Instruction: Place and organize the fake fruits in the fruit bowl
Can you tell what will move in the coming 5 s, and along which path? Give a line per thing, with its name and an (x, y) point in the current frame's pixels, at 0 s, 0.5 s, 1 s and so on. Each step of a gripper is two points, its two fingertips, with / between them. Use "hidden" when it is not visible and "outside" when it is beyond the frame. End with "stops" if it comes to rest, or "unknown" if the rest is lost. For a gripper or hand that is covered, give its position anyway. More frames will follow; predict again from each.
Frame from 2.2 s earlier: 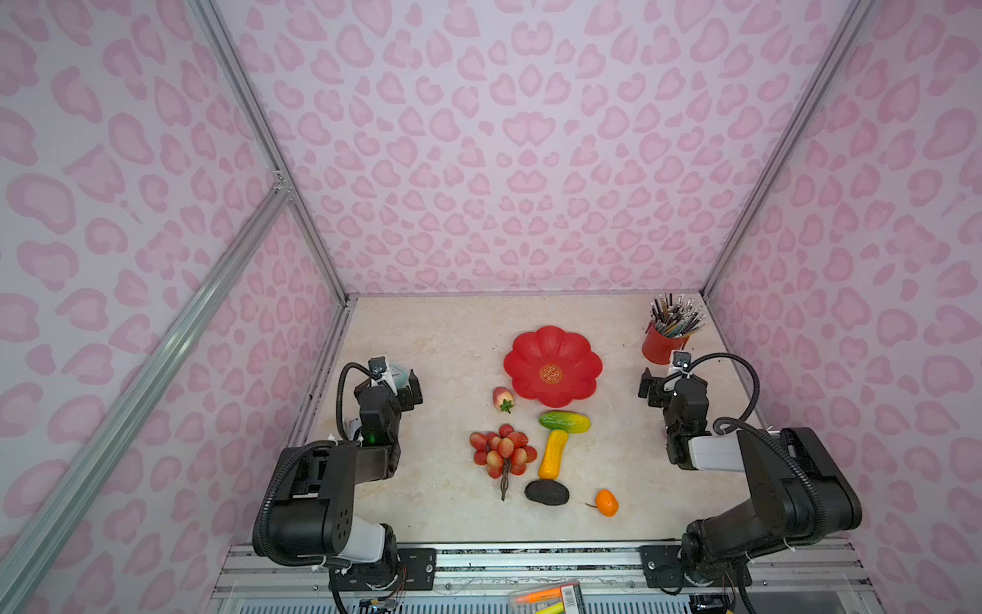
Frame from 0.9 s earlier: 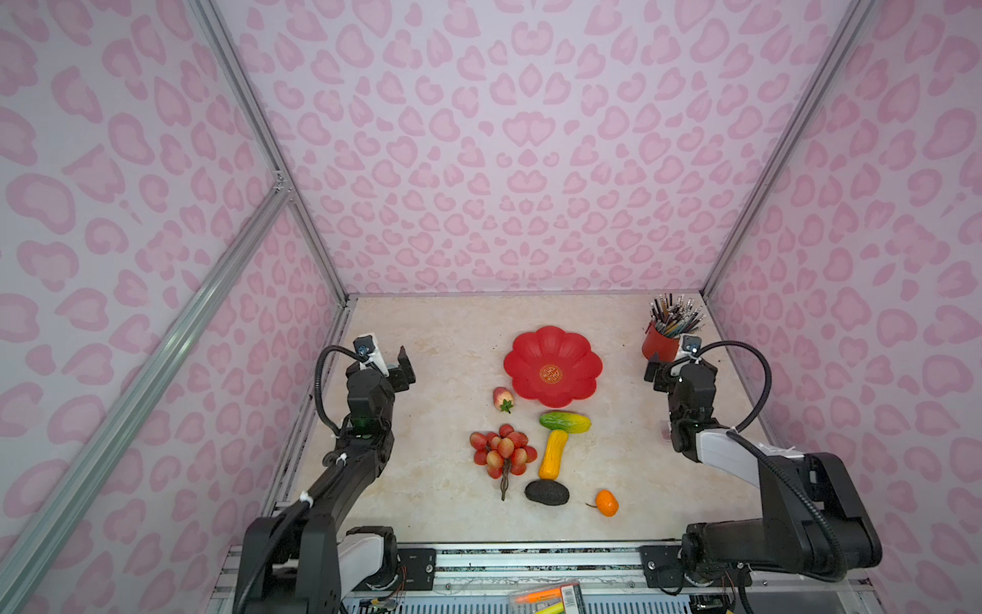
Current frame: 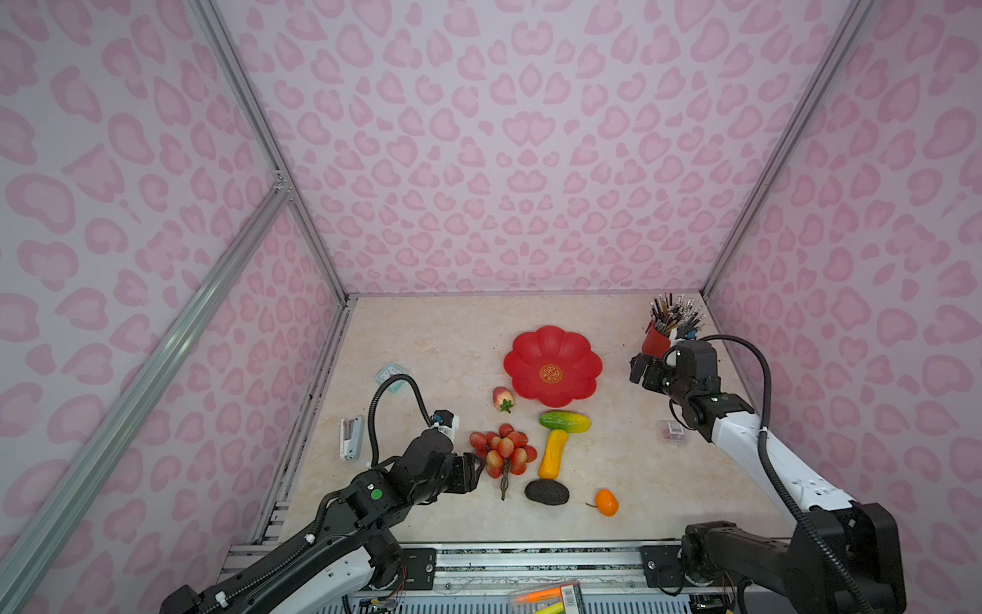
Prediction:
red grape bunch: (503, 454) (503, 454) (505, 453) (512, 414) (524, 371) (550, 362) stops
small orange: (606, 502) (606, 502) (606, 502) (606, 502) (606, 502) (606, 502) (606, 502) (606, 502) (606, 502) (606, 501) (587, 469)
robot's left gripper: (461, 461)/(484, 462) (489, 481)/(509, 486) (503, 484)/(511, 485) (493, 460)/(497, 461) (517, 393)/(521, 394) (544, 373)/(548, 373) (542, 380)/(555, 383) (527, 336)/(560, 343) (443, 372)/(484, 372) (413, 404)/(455, 396) (431, 404)/(471, 401)
robot's right gripper: (633, 361)/(670, 372) (635, 364)/(672, 375) (641, 367)/(679, 379) (639, 369)/(677, 381) (640, 366)/(677, 378) (642, 377)/(680, 389) (638, 391)/(677, 400) (600, 450)/(634, 448) (592, 489)/(623, 489) (591, 488)/(607, 490) (600, 394)/(613, 398)

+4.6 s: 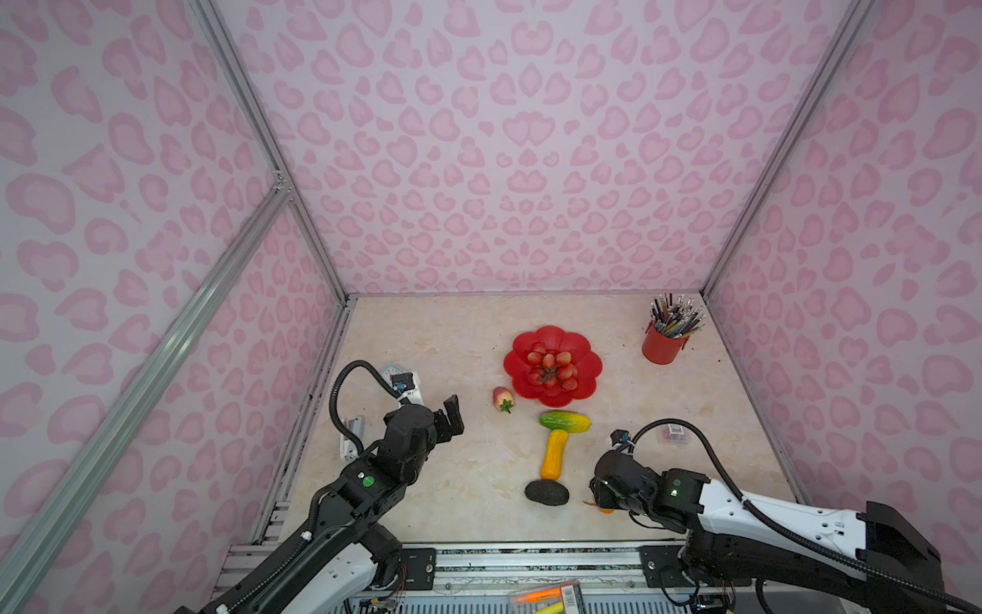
small orange: (606, 500) (584, 464) (577, 451) (578, 451) (598, 423) (598, 382) (584, 380) stops
strawberry: (503, 399) (503, 399) (503, 399) (503, 399) (503, 399) (503, 399) (503, 399) hidden hidden (511, 367) hidden
robot's left gripper: (414, 405)/(456, 398) (434, 404)/(474, 401) (438, 406)/(477, 404) (435, 404)/(474, 402) (434, 406)/(474, 404) (453, 402)/(489, 404) (471, 400)/(504, 405) (484, 397)/(515, 403) (489, 398)/(507, 400) (492, 377)/(509, 380) (517, 367)/(532, 369)
robot's right gripper: (591, 484)/(606, 486) (596, 384)/(609, 387) (575, 440)/(602, 444) (568, 443)/(589, 448) (593, 423)/(605, 426) (595, 367)/(607, 370) (574, 362)/(596, 366) (607, 350)/(635, 357) (645, 356)/(678, 368) (639, 363)/(670, 374) (614, 396)/(643, 404)

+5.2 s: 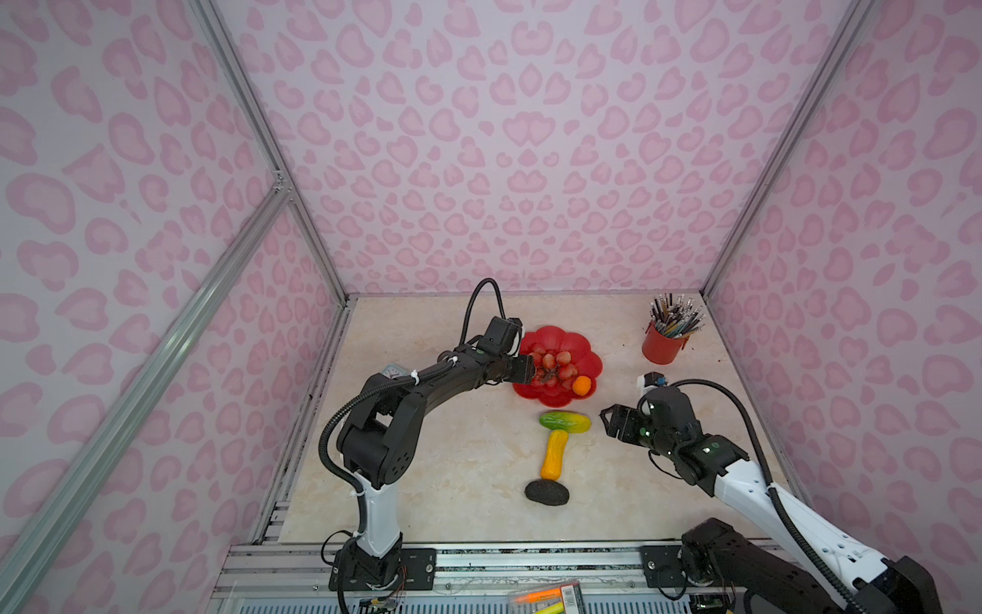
dark avocado: (546, 491) (546, 491) (545, 488) (533, 462) (555, 409) (551, 393) stops
long yellow squash: (554, 454) (554, 454) (554, 454) hidden (554, 454) (554, 454) (554, 454) (554, 454) (555, 456) (554, 451) (546, 402)
robot's left gripper: (516, 369)/(536, 371) (509, 341)/(536, 343) (459, 348)/(493, 349) (429, 380)/(466, 378) (419, 391)/(455, 387) (435, 404)/(469, 403) (460, 415)/(488, 416) (506, 434)/(536, 443) (537, 450)/(565, 463) (548, 457)/(558, 462) (536, 396)/(547, 401)
robot's right gripper: (601, 414)/(630, 421) (558, 456)/(587, 453) (536, 501)/(559, 483) (526, 500)/(536, 491) (557, 416)/(569, 409) (547, 398)/(557, 390) (541, 393)/(558, 379) (572, 373)/(604, 364) (611, 373)/(645, 375) stops

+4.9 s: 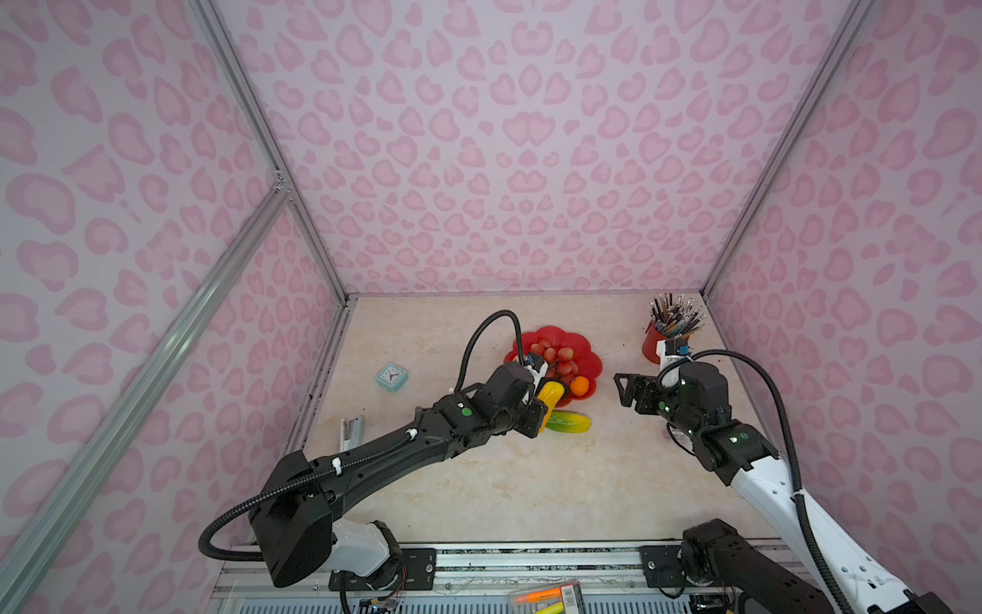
long yellow squash: (545, 405) (554, 378) (545, 382) (538, 386) stops
green-yellow papaya: (565, 421) (565, 421) (565, 421) (564, 421) (564, 422) (560, 427) (556, 412) (581, 371) (585, 356) stops
robot's left gripper: (537, 405)/(547, 410) (545, 375)/(553, 382) (539, 371)/(553, 388) (533, 335)/(561, 360) (466, 350)/(507, 365) (408, 387)/(454, 392) (415, 397)/(459, 404) (444, 401)/(483, 416) (446, 401)/(485, 418) (411, 395)/(455, 402) (354, 414)/(395, 401)
robot's right gripper: (616, 376)/(650, 380) (624, 374)/(658, 378) (623, 378)/(657, 382) (588, 402)/(618, 396) (564, 423)/(589, 409) (546, 432)/(561, 420) (552, 408)/(561, 402) (582, 356)/(593, 354) (575, 353)/(586, 352) (575, 346)/(609, 341) (646, 380)/(689, 383)

